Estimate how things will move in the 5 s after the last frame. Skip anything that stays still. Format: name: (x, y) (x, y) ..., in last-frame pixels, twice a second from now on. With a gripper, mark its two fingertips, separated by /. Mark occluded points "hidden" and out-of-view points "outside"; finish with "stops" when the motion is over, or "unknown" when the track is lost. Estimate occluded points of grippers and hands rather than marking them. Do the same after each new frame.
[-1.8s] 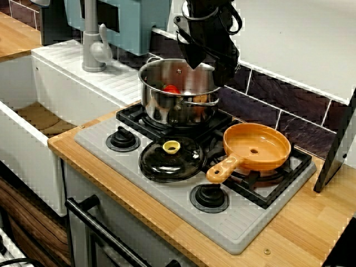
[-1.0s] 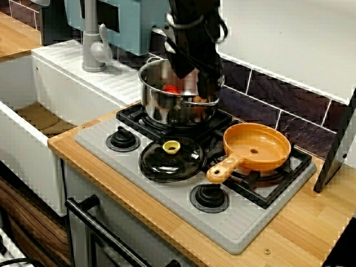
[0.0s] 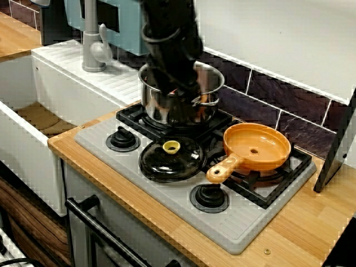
black robot gripper: (165, 93)/(184, 120) (155, 105)/(173, 130) (149, 117)/(166, 141) (157, 120)/(177, 140) (163, 122)/(183, 143) (159, 131)/(177, 154) (157, 136)/(175, 160) (159, 140)/(177, 162) (162, 143)/(179, 163) (165, 144)/(179, 162) (159, 140)/(177, 161)

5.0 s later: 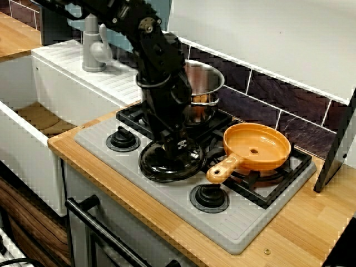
black robot gripper: (159, 140)/(177, 161) (162, 136)/(182, 158) (167, 140)/(189, 162) (168, 142)/(188, 165) (168, 144)/(188, 169) (165, 141)/(184, 166) (163, 139)/(182, 162) (163, 140)/(180, 162) (165, 143)/(180, 162) (168, 145)/(179, 159) (164, 141)/(174, 153)

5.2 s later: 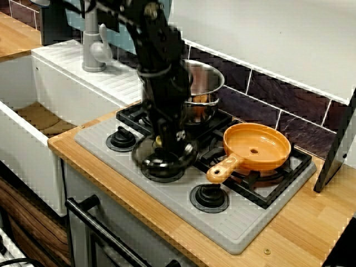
glass lid with yellow knob: (165, 152) (173, 135) (194, 137) (216, 135) (240, 125) (259, 125) (267, 129) (263, 134) (261, 130) stops
black robot gripper: (162, 139)/(172, 151) (167, 121)/(177, 132) (186, 122)/(197, 134) (207, 121)/(217, 133) (233, 110)/(243, 123) (253, 110)/(264, 124) (262, 115)/(273, 129) (260, 120)/(269, 134) (258, 117)/(267, 130) stops

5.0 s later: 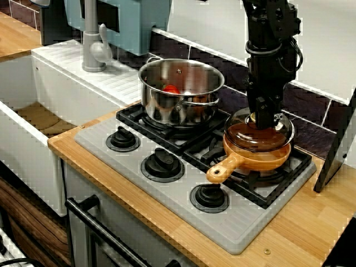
glass lid with yellow knob: (259, 129) (256, 133) (254, 136) (258, 134) (263, 132) (264, 130) (264, 130) (262, 131) (260, 133) (259, 134) (254, 137)
black robot gripper: (257, 115)/(265, 129) (254, 119)/(262, 133) (252, 122)/(260, 136) (256, 119)/(264, 133) (261, 118)/(269, 131) (262, 115)/(271, 129) (262, 115)/(271, 129) (260, 117)/(269, 131) (258, 119)/(267, 132) (257, 120)/(265, 134) (251, 118)/(268, 140)

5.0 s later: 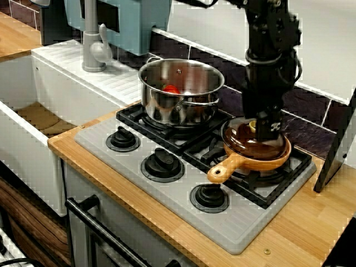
black robot gripper: (251, 118)/(268, 140) (244, 122)/(261, 145) (236, 108)/(253, 131) (228, 85)/(245, 106) (212, 68)/(232, 86) (184, 57)/(209, 72) (156, 47)/(187, 58) (166, 55)/(198, 67) (177, 65)/(209, 77) (174, 69)/(207, 80) (166, 71)/(199, 81)

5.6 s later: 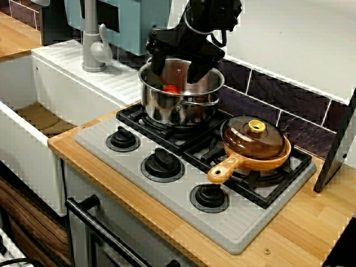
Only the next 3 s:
black robot gripper: (156, 75)/(191, 83) (160, 76)/(194, 82) (160, 77)/(195, 81) (162, 82)/(197, 86) (164, 88)/(199, 91) (166, 92)/(200, 96) (165, 95)/(199, 100)

